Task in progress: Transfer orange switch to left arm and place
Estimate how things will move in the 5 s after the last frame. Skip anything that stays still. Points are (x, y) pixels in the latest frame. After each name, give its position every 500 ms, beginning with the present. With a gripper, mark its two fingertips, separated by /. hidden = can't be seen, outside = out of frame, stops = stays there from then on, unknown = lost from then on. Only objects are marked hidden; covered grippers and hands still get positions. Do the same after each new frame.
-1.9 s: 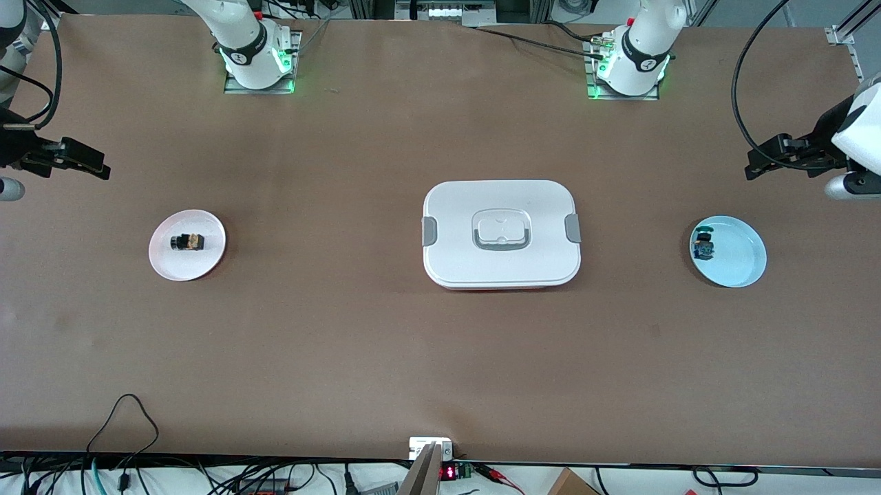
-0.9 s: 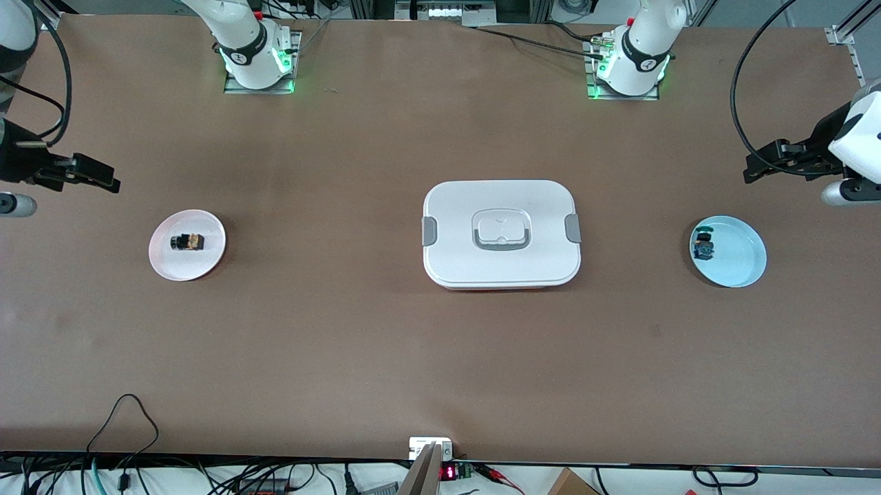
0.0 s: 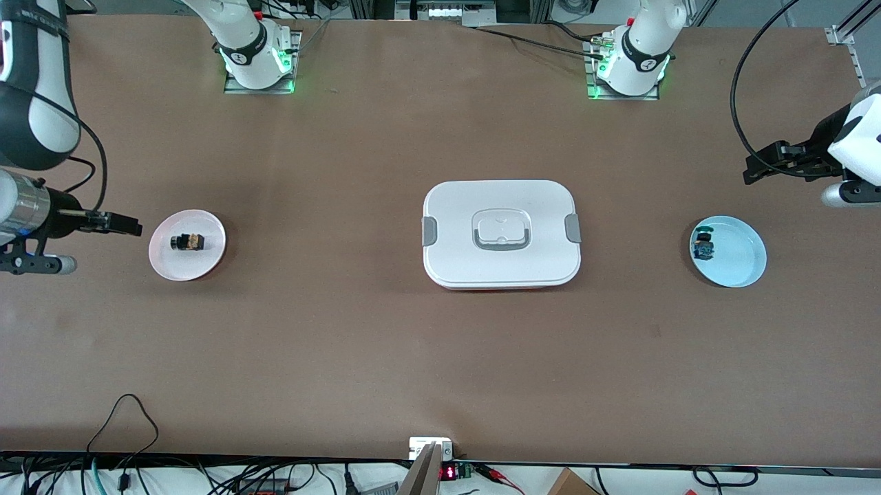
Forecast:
orange and black switch: (187, 242) (187, 242) (187, 242) (187, 242) (187, 242) (187, 242) (187, 242) (185, 241) (178, 236) (171, 227) (180, 217)
robot's right gripper: (92, 228)/(138, 231) (103, 250)/(148, 253) (133, 256)/(174, 258) (159, 246)/(196, 248) (163, 244)/(200, 244) (165, 241)/(202, 241) (168, 241)/(204, 241) (173, 239)/(200, 239) (160, 236)/(189, 236) (148, 232)/(181, 230) (157, 228)/(190, 220)

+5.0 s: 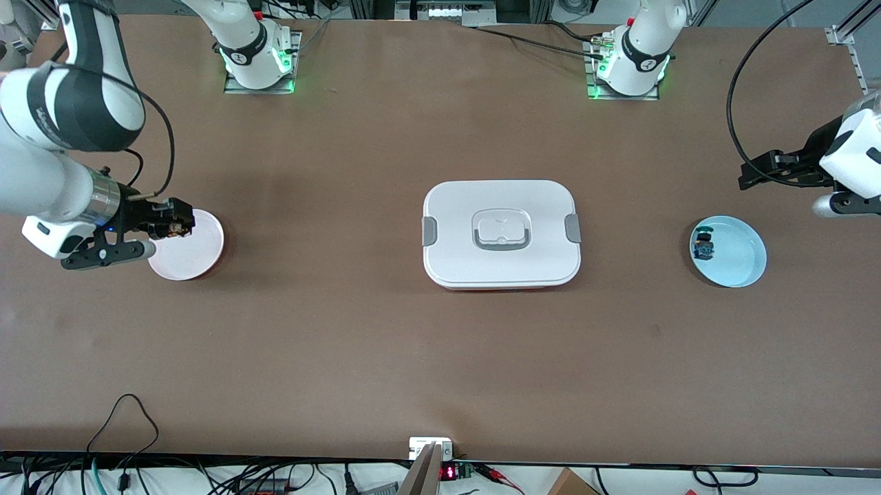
orange and black switch: (178, 217) (207, 219) (305, 193) (359, 191) (409, 191) (461, 190) (477, 190) stops
robot's left gripper: (742, 185)/(796, 183) (742, 185)/(796, 183) (737, 185)/(792, 183) (709, 189)/(758, 190) (610, 172)/(629, 176) (517, 173)/(531, 174) (485, 172)/(503, 174) (484, 176)/(501, 181) (476, 171)/(492, 175) (470, 168)/(483, 172) (468, 171)/(476, 174)
robot's right gripper: (157, 228)/(190, 222) (192, 233)/(219, 211) (306, 211)/(319, 173) (366, 222)/(370, 179) (425, 210)/(423, 166) (481, 207)/(482, 164) stops

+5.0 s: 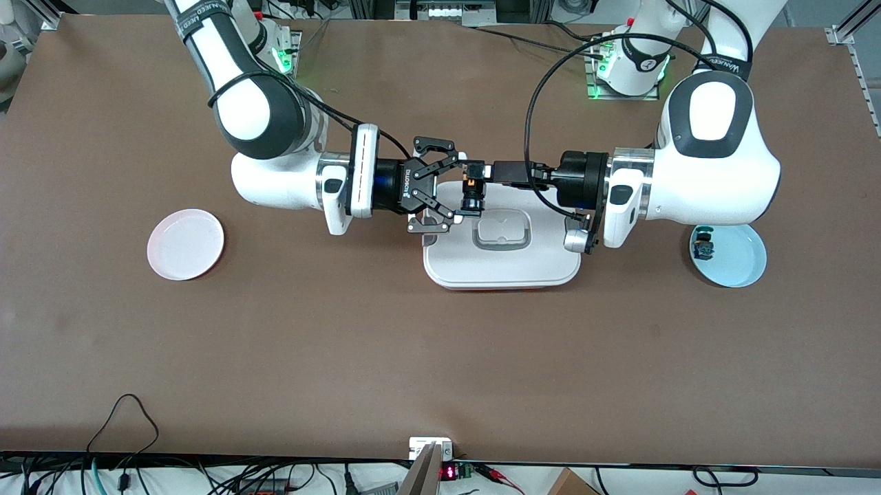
orange and black switch: (474, 190) (474, 190) (483, 191) (501, 201) (520, 208) (579, 211) (651, 215) (709, 228) (740, 241) (740, 253) (736, 258)
robot's left gripper: (468, 171)/(476, 174) (469, 171)/(477, 174) (476, 169)/(484, 172) (507, 187)/(513, 189) (520, 197)/(525, 198) (565, 206)/(572, 206) (651, 203)/(666, 206) (720, 218)/(738, 221) (738, 231)/(756, 234) (738, 246)/(755, 249) (734, 251)/(752, 256)
robot's right gripper: (482, 210)/(485, 166) (482, 210)/(485, 167) (489, 208)/(492, 164) (485, 211)/(490, 153) (485, 207)/(490, 148) (476, 209)/(482, 152) (431, 229)/(442, 174) (381, 233)/(387, 177) (319, 234)/(325, 182) (291, 232)/(305, 194) (258, 223)/(284, 199)

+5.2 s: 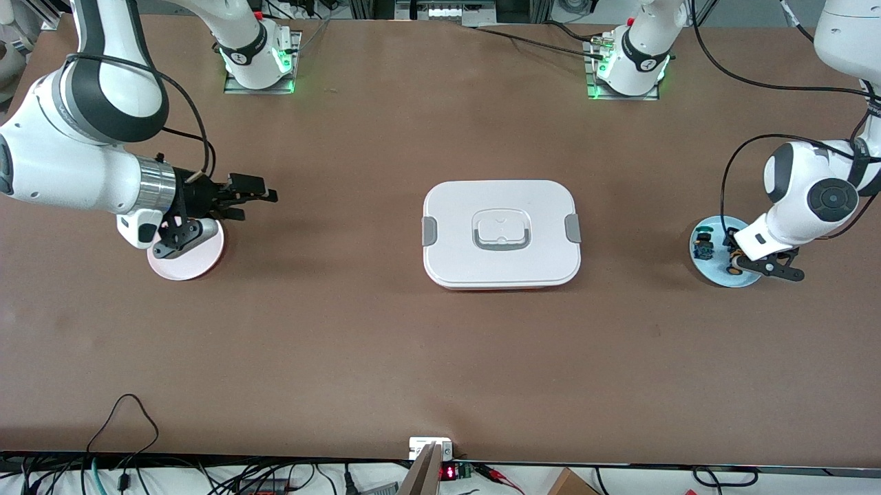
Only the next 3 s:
robot's left gripper: (732, 249)/(758, 256) (743, 259)/(786, 269) (755, 252)/(806, 266) (768, 216)/(826, 232) (717, 174)/(773, 191) (694, 145)/(753, 156) (718, 167)/(772, 170)
robot's right gripper: (245, 215)/(275, 197) (181, 189)/(223, 183) (78, 196)/(134, 190) (89, 197)/(141, 196) (78, 198)/(128, 200) (85, 187)/(134, 188) (79, 184)/(130, 185)

